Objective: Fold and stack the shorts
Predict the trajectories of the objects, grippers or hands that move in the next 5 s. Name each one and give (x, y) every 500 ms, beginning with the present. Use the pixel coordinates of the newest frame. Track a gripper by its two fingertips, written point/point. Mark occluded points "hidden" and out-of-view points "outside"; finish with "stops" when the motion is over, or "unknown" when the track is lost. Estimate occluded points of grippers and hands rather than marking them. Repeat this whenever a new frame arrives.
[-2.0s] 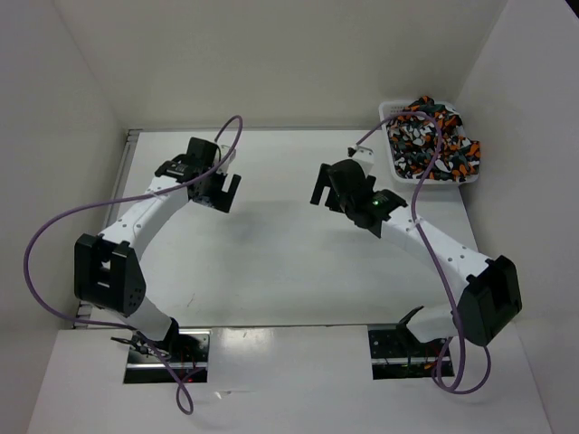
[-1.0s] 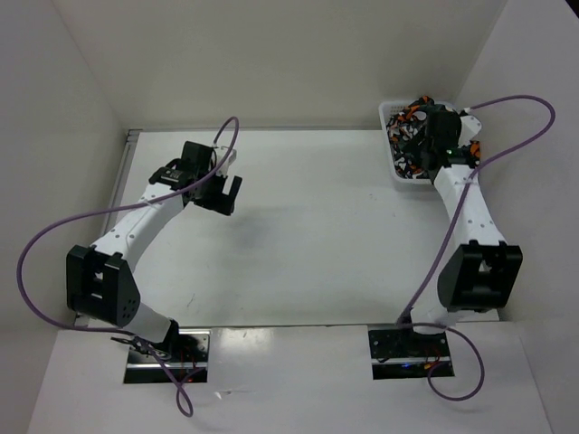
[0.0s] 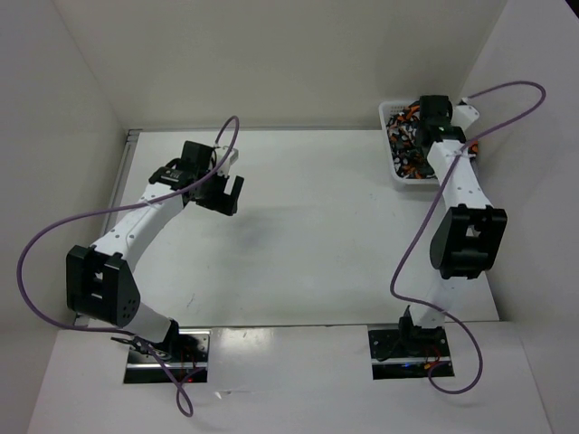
orange camouflage shorts: (429, 141) (363, 94) (314, 206) (302, 257) (302, 257) (302, 257) (302, 257) (299, 253) (288, 241) (277, 229) (244, 229)
robot's left gripper: (209, 200)/(235, 209) (175, 170)/(205, 175) (141, 150)/(173, 153) (155, 158)/(186, 162) (168, 163)/(197, 168) (172, 165)/(201, 171) (222, 228)/(244, 237) (253, 228)/(255, 229) (254, 213)/(254, 213) (227, 176)/(227, 176) (184, 99)/(184, 99)
robot's right gripper: (429, 149)/(429, 149) outside (294, 79)/(308, 82) (327, 79)/(361, 94) (361, 84)/(396, 104) (371, 148)/(400, 162) (322, 230)/(349, 236) (248, 297)/(278, 284) (269, 300)/(276, 297) (260, 267)/(260, 267) (257, 221)/(257, 221)

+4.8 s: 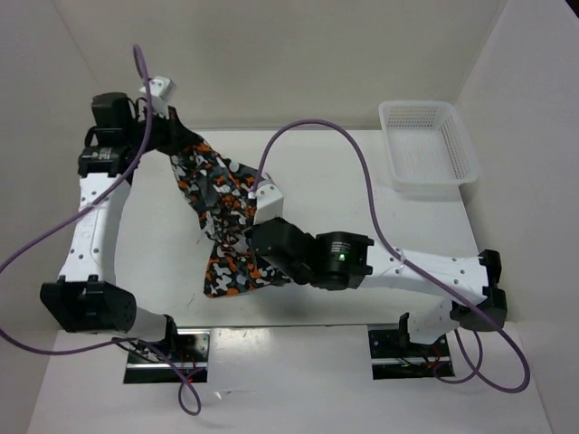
orange camouflage shorts: (233, 222) (259, 239) (275, 251) (279, 255) (279, 254) (281, 246) (288, 223) (291, 213) (291, 213) (290, 212) (282, 201)
robot's left gripper: (197, 135)/(197, 135) (218, 69)/(233, 80) (235, 143)/(253, 150) (206, 224)/(228, 230) (186, 235)/(210, 236) (177, 234)/(201, 233) (182, 226)/(204, 224) (191, 225)/(204, 224) (212, 243)/(233, 250) (235, 264)/(242, 267) (216, 190)/(217, 190)
robot's right gripper: (248, 239)/(248, 239) (315, 179)/(315, 179) (343, 203)/(363, 215) (289, 215)/(309, 218) (291, 219)/(291, 219) (306, 179)/(306, 179) (321, 144)/(321, 144) (332, 150)/(344, 156) (346, 189)/(359, 197) (352, 202)/(375, 218) (355, 218)/(375, 236)

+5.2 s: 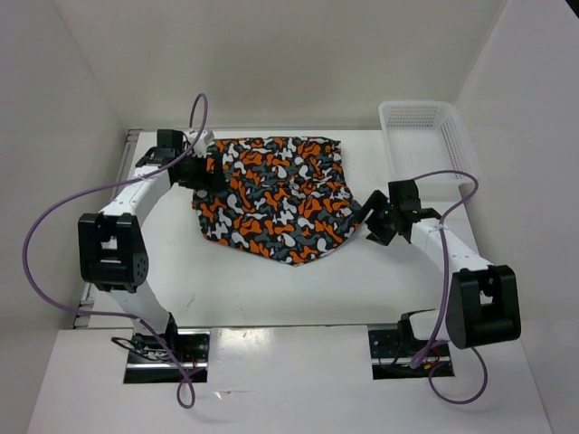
orange camouflage shorts: (278, 194) (276, 195) (276, 195) (273, 183) (270, 196) (270, 197) (271, 194) stops
robot's left gripper: (204, 184)/(227, 187) (200, 247)/(222, 250) (208, 239)/(219, 241) (209, 190)/(209, 190) (195, 206)/(217, 208) (201, 264)/(221, 268) (222, 251)/(222, 251) (231, 209)/(231, 209) (215, 201)/(231, 205) (222, 248)/(222, 248) (237, 247)/(239, 248)
robot's right gripper: (350, 221)/(366, 236) (346, 233)/(348, 234) (344, 227)/(344, 227) (345, 221)/(345, 221) (344, 218)/(344, 218) (343, 218)/(343, 218) (343, 218)/(343, 218) (340, 212)/(340, 212) (338, 203)/(338, 203) stops

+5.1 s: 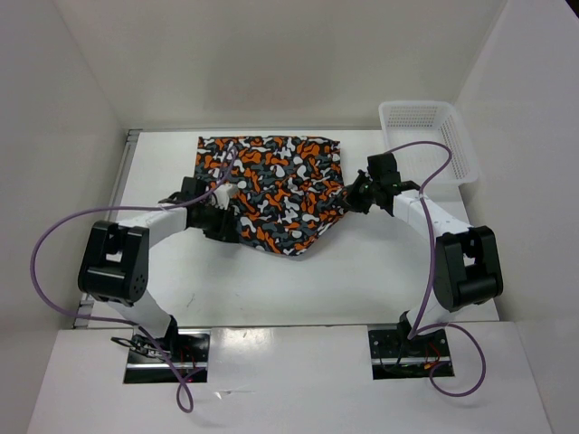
orange camouflage shorts: (271, 190) (271, 189) (271, 189) (271, 189) (271, 189) (271, 193) (271, 213) (272, 218) (272, 216) (272, 208) (274, 201)
robot's left gripper: (234, 239)/(239, 241) (231, 228)/(244, 232) (233, 234)/(235, 235) (219, 223)/(236, 229) (219, 237)/(234, 241) (223, 231)/(223, 231) (211, 270)/(211, 270) (208, 254)/(227, 257) (213, 240)/(219, 241) (220, 227)/(220, 227) (192, 197)/(218, 200)
robot's right gripper: (337, 204)/(337, 204) (337, 204)/(337, 204) (337, 204)/(337, 204) (337, 204)/(337, 204) (337, 204)/(337, 204) (339, 204)/(339, 204) (345, 245)/(346, 245) (344, 252)/(359, 267) (350, 256)/(352, 257) (350, 250)/(350, 250) (343, 253)/(343, 253)

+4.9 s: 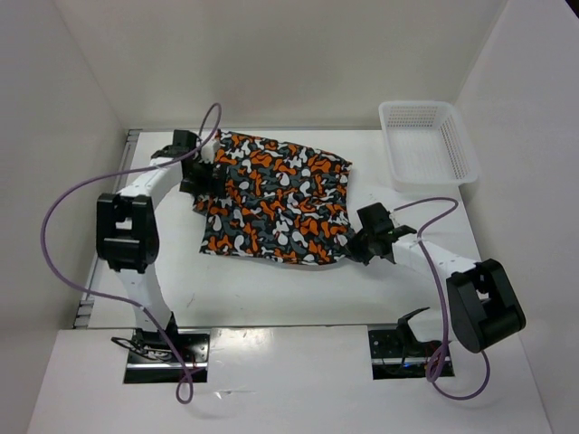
robot's left gripper: (201, 194)/(225, 197) (191, 258)/(214, 259) (198, 268)/(219, 271) (197, 267)/(218, 271) (208, 255)/(216, 257) (184, 267)/(209, 269) (193, 253)/(213, 256) (191, 264)/(211, 267) (200, 254)/(216, 257) (208, 258)/(208, 258) (195, 223)/(195, 223)
robot's right gripper: (344, 253)/(344, 253) (342, 253)/(342, 253) (340, 253)/(340, 253) (340, 252)/(340, 252) (340, 250)/(340, 250) (341, 247)/(341, 247) (341, 247)/(341, 247) (341, 247)/(341, 247) (341, 247)/(341, 247) (341, 247)/(341, 247) (341, 237)/(341, 237)

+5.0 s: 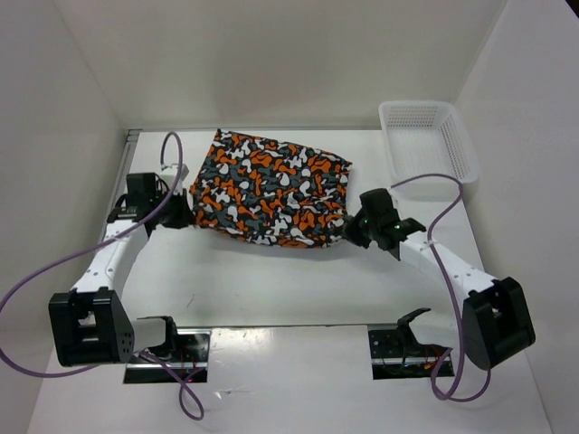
orange camouflage shorts: (271, 192) (264, 180) (261, 174) (262, 156) (245, 178) (253, 218) (244, 209) (254, 223) (258, 235) (260, 245) (258, 249)
robot's left gripper: (195, 218)/(195, 218) (185, 181)/(185, 181) (161, 129)/(161, 129) (118, 64)/(118, 64) (106, 48)/(106, 48) (172, 105)/(172, 105) (180, 117)/(180, 117) (187, 191)/(187, 191) (187, 222)/(187, 222) (190, 246)/(190, 246) (185, 260)/(186, 261)
robot's right gripper: (340, 233)/(340, 233) (343, 195)/(343, 195) (353, 155)/(353, 155) (391, 121)/(391, 121) (404, 133)/(404, 133) (341, 157)/(341, 157) (323, 157)/(323, 157) (333, 182)/(333, 182) (342, 211)/(342, 211) (345, 250)/(345, 250) (328, 267)/(336, 272)

